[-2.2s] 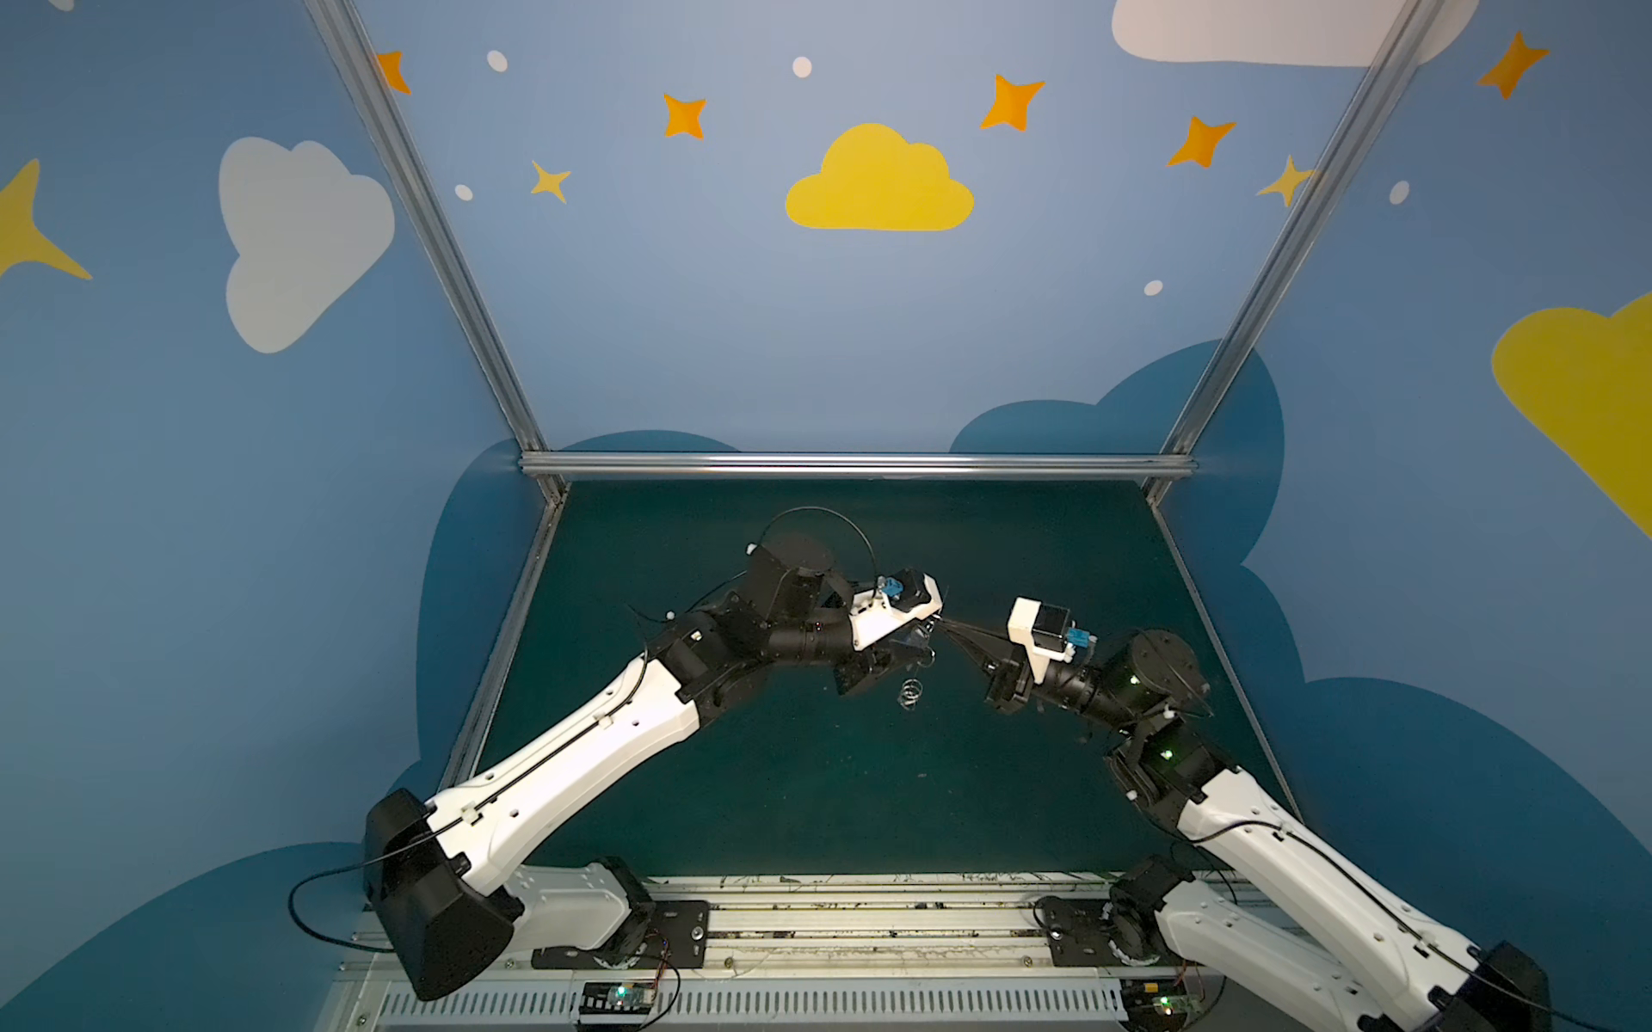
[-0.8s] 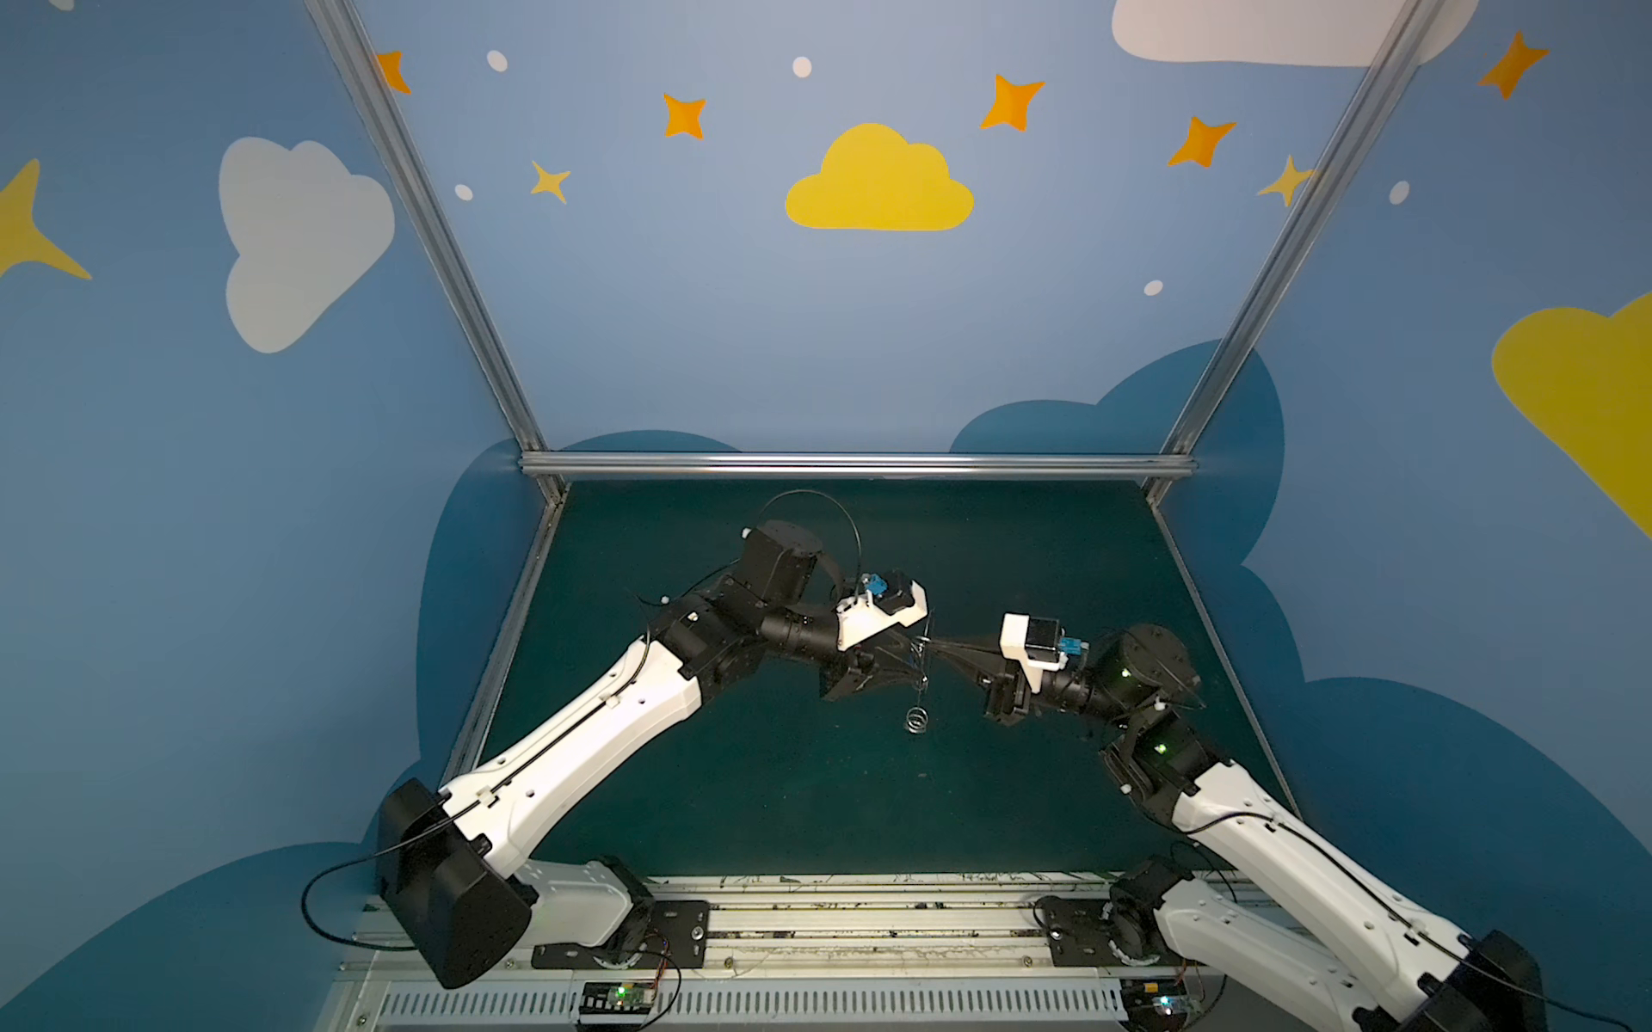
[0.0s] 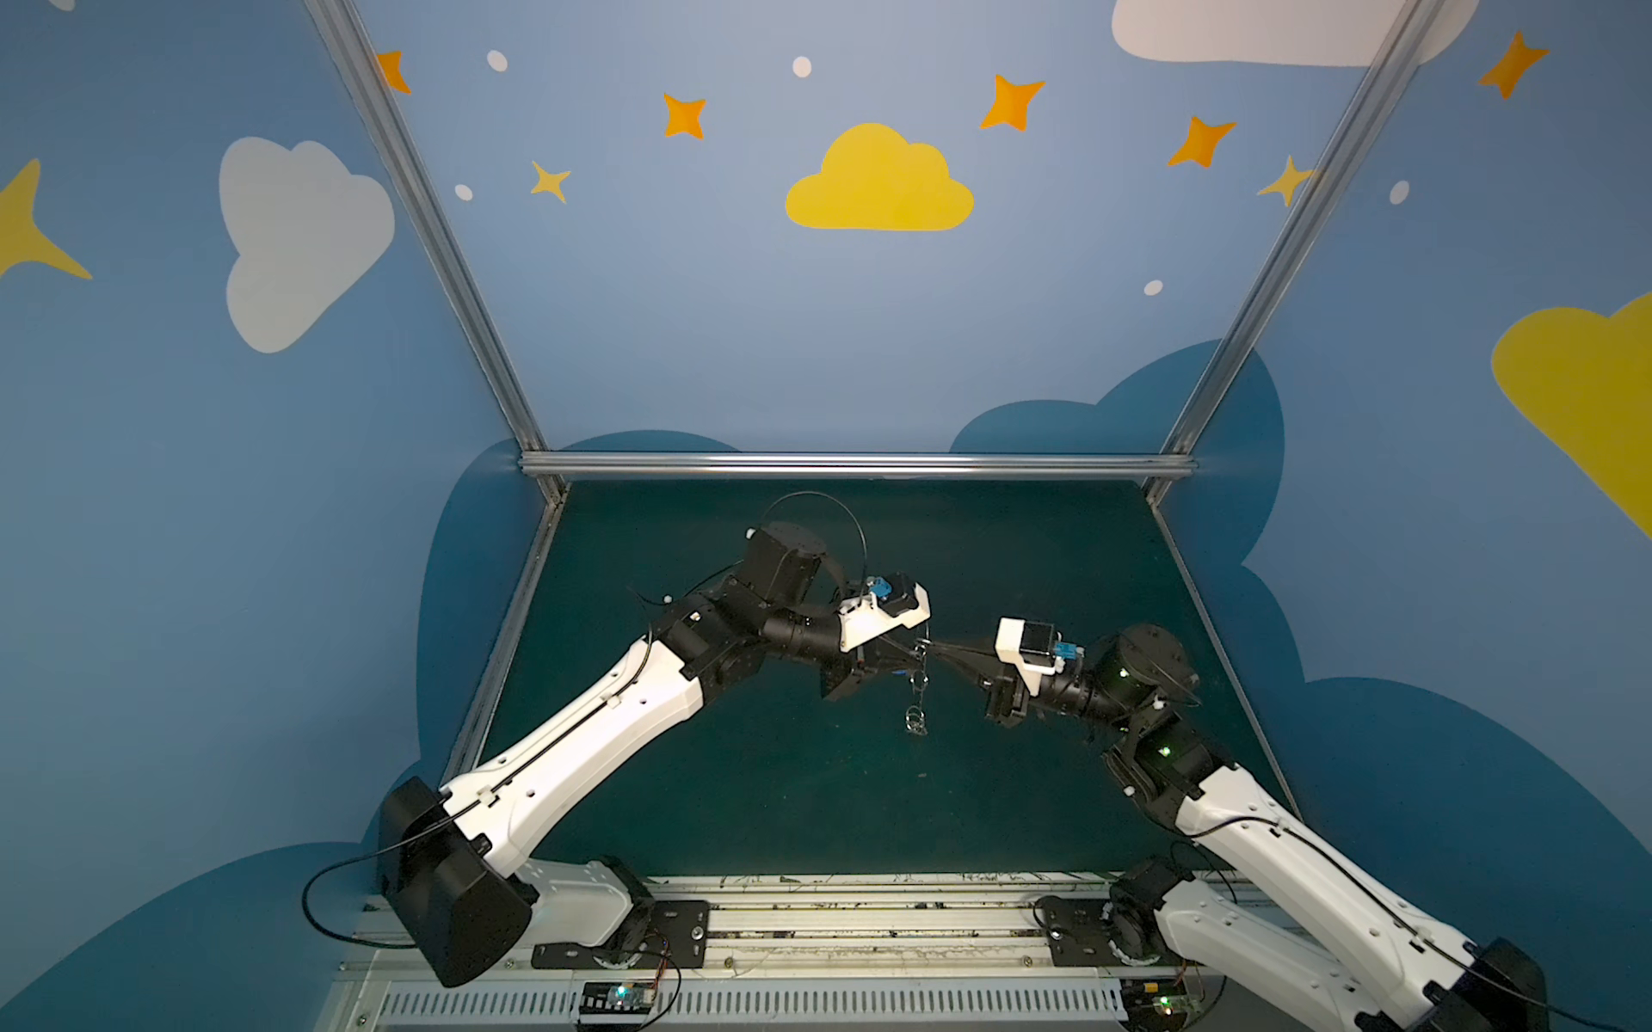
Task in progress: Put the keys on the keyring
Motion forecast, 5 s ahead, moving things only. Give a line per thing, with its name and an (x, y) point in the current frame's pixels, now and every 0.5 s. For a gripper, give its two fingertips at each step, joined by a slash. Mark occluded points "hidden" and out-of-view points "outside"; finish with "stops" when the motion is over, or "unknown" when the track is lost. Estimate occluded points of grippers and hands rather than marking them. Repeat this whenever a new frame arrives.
grey metal keyring plate: (919, 679) (908, 681) (906, 679) (910, 698) (931, 693) (955, 679) (905, 688) (885, 691) stops
blue-headed key: (914, 663) (912, 657) (911, 654) (921, 670) (920, 677) (914, 679) (853, 697) (833, 712) stops
left gripper: (921, 655)/(919, 668) (913, 649)/(910, 660) (911, 646)/(909, 656) (925, 662)/(918, 673) (929, 669)/(920, 679) (929, 671)/(919, 679) (868, 684)/(858, 691) (841, 704)/(831, 714) (819, 684)/(809, 699) (742, 657)/(738, 678) (697, 648)/(699, 673)
right gripper: (927, 642)/(927, 650) (922, 649)/(922, 657) (923, 648)/(923, 656) (949, 651)/(945, 665) (997, 661)/(990, 676) (1045, 671)/(1038, 686) (1023, 665)/(1017, 681) (1014, 663)/(1009, 679) (1021, 654)/(1023, 674) (1034, 644)/(1039, 671) (1032, 640)/(1035, 668)

